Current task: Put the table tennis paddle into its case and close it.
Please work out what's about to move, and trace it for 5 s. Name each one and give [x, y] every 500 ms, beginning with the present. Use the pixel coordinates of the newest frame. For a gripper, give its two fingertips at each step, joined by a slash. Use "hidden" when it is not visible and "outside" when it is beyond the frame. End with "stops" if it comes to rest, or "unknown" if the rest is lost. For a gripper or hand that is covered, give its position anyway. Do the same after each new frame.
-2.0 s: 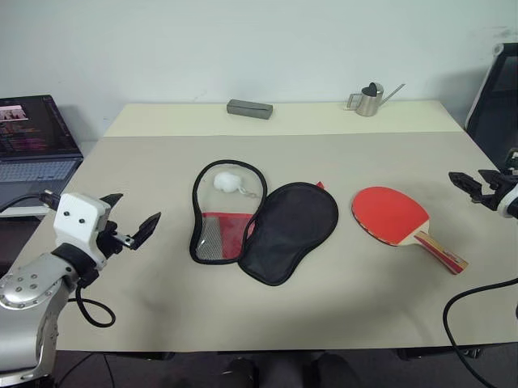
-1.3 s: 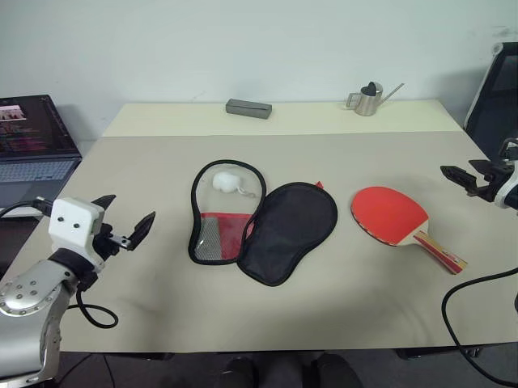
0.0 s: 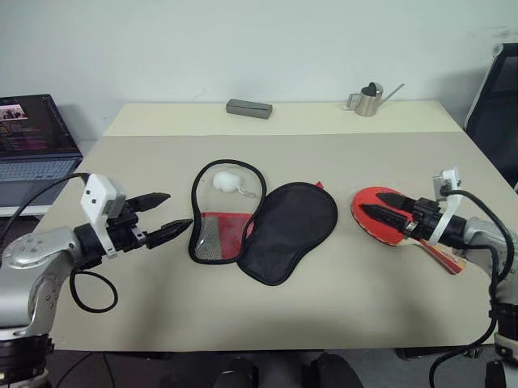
red and black paddle case: [263, 221] [263, 221] [260, 221] [258, 220] [257, 219] [259, 214] [266, 206] [267, 207] [269, 207] stops
left gripper: [170, 196]/[193, 220] [193, 202]/[209, 231] [189, 209]/[204, 239] [190, 205]/[205, 236] [189, 214]/[204, 244] [197, 218]/[210, 250] [208, 217]/[221, 249] [214, 214]/[226, 246] [219, 211]/[232, 242] [226, 206]/[239, 236] [239, 194]/[251, 228]
right gripper: [360, 205]/[376, 194] [324, 236]/[343, 227] [310, 240]/[332, 232] [298, 230]/[319, 226] [315, 224]/[319, 222] [322, 210]/[326, 208] [325, 190]/[329, 188] [331, 180]/[340, 176] [337, 171]/[350, 164] [349, 171]/[361, 161] [384, 210]/[400, 197]

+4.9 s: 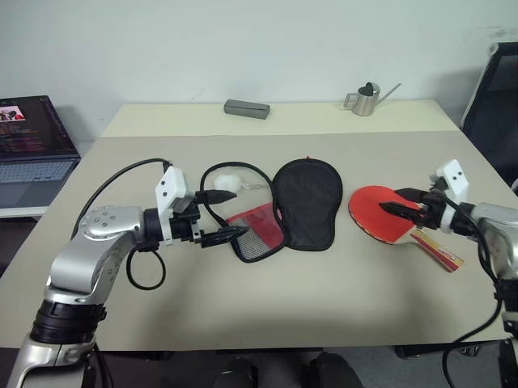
red table tennis paddle: [400, 223] [400, 223] [396, 222] [394, 220] [382, 191] [332, 184] [318, 186] [315, 188] [308, 190] [304, 192] [303, 192]
left gripper: [237, 195]/[249, 229] [248, 193]/[260, 226] [252, 192]/[262, 226] [249, 190]/[260, 224] [216, 169]/[234, 199] [192, 162]/[213, 189] [188, 162]/[210, 190] [189, 164]/[211, 191] [192, 165]/[213, 191] [192, 165]/[214, 192] [184, 160]/[207, 187]
right gripper: [379, 204]/[394, 191] [403, 234]/[423, 220] [409, 247]/[429, 234] [410, 245]/[426, 235] [398, 217]/[414, 210] [346, 210]/[361, 204] [327, 211]/[341, 205] [321, 211]/[333, 206] [313, 212]/[326, 207] [305, 208]/[322, 203] [300, 205]/[321, 201]

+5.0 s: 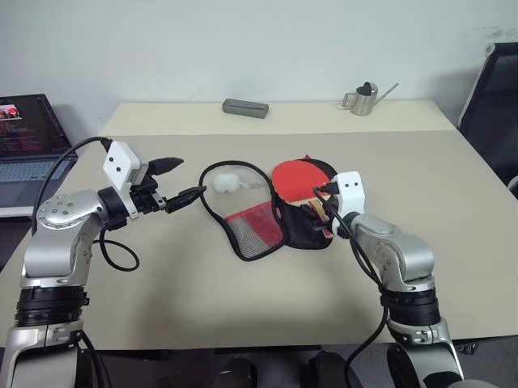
left gripper: [184, 160]/[207, 187] [184, 160]/[207, 187] [184, 160]/[207, 187] [185, 160]/[208, 187] [186, 161]/[209, 187] [187, 168]/[209, 194] [193, 186]/[210, 213] [199, 196]/[215, 224] [208, 197]/[222, 228] [214, 199]/[224, 233] [198, 189]/[213, 217]
right gripper: [300, 205]/[321, 201] [303, 207]/[319, 201] [305, 205]/[319, 199] [309, 205]/[321, 200] [307, 206]/[321, 201] [304, 195]/[321, 189] [312, 199]/[327, 193] [325, 214]/[330, 212] [322, 228]/[326, 226] [320, 231]/[324, 228] [316, 225]/[320, 222]

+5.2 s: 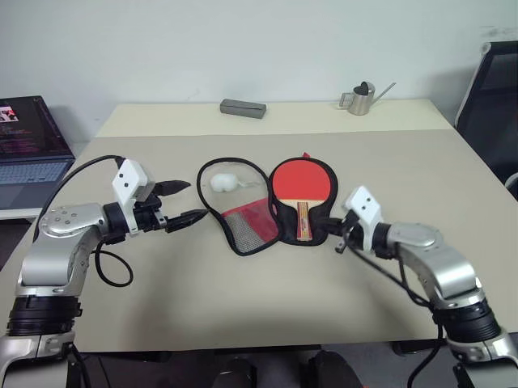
red and black paddle case: [268, 205] [274, 204] [275, 204] [281, 196] [310, 195] [308, 198] [308, 198] [303, 198] stops
left gripper: [191, 184]/[209, 211] [172, 200]/[195, 218] [197, 193]/[217, 206] [230, 170]/[245, 189] [285, 167]/[303, 187] [290, 167]/[308, 187] [261, 167]/[278, 190] [237, 163]/[251, 191] [229, 158]/[246, 184] [224, 168]/[240, 194] [220, 202]/[232, 230]
right gripper: [315, 223]/[318, 220] [325, 200]/[327, 196] [325, 209]/[327, 206] [332, 215]/[334, 213] [340, 217]/[342, 214] [338, 212]/[350, 203] [311, 210]/[330, 204] [313, 209]/[335, 207] [305, 211]/[323, 206] [312, 209]/[319, 207] [311, 212]/[315, 209]

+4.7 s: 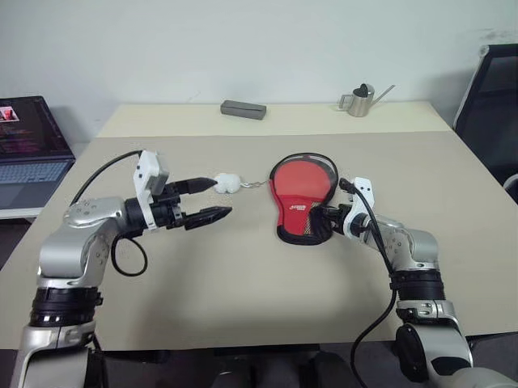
red table tennis paddle: [303, 193] [299, 196] [304, 212] [310, 229] [317, 247] [320, 257] [318, 261] stops
red and black paddle case: [303, 198] [301, 200] [305, 219] [311, 238] [318, 258] [321, 269] [318, 273] stops
white plush zipper charm: [226, 183] [226, 183] [233, 182] [242, 187] [254, 196] [257, 201] stops
left gripper: [218, 182]/[232, 209] [222, 216]/[231, 245] [223, 233]/[227, 267] [228, 247]/[228, 286] [236, 259]/[232, 301] [238, 263]/[233, 307] [238, 264]/[232, 308] [238, 264]/[233, 308] [237, 263]/[234, 305] [236, 259]/[235, 300] [226, 230]/[236, 263]
right gripper: [314, 210]/[319, 208] [308, 213]/[313, 210] [315, 231]/[320, 229] [323, 251]/[328, 248] [332, 272]/[337, 268] [335, 283]/[340, 280] [332, 288]/[337, 285] [335, 292]/[342, 285] [341, 293]/[352, 275] [350, 271]/[361, 241] [330, 252]/[342, 219]

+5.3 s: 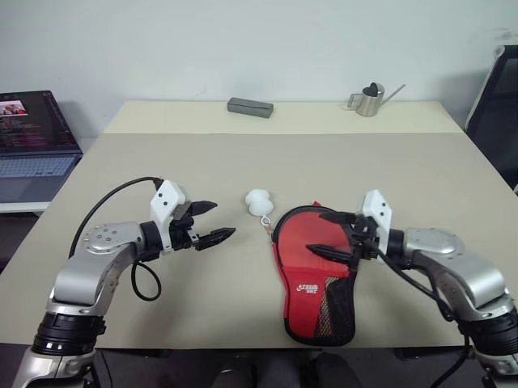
white plush zipper charm: [258, 203] [258, 203] [258, 203] [258, 203] [258, 203] [262, 205] [263, 201] [274, 194] [275, 190] [281, 179] [285, 174]
left gripper: [218, 205]/[236, 229] [224, 195]/[242, 218] [232, 186]/[251, 205] [250, 187]/[268, 204] [254, 196]/[272, 215] [259, 201]/[270, 212] [259, 199]/[271, 209] [270, 192]/[281, 202] [271, 188]/[281, 197] [276, 177]/[287, 187] [280, 172]/[291, 182]
right gripper: [305, 247]/[319, 215] [291, 252]/[306, 224] [281, 250]/[298, 225] [279, 247]/[296, 223] [285, 247]/[303, 224] [290, 251]/[309, 228] [289, 255]/[306, 229] [285, 252]/[304, 227] [282, 252]/[302, 228] [276, 255]/[297, 230] [274, 255]/[296, 230]

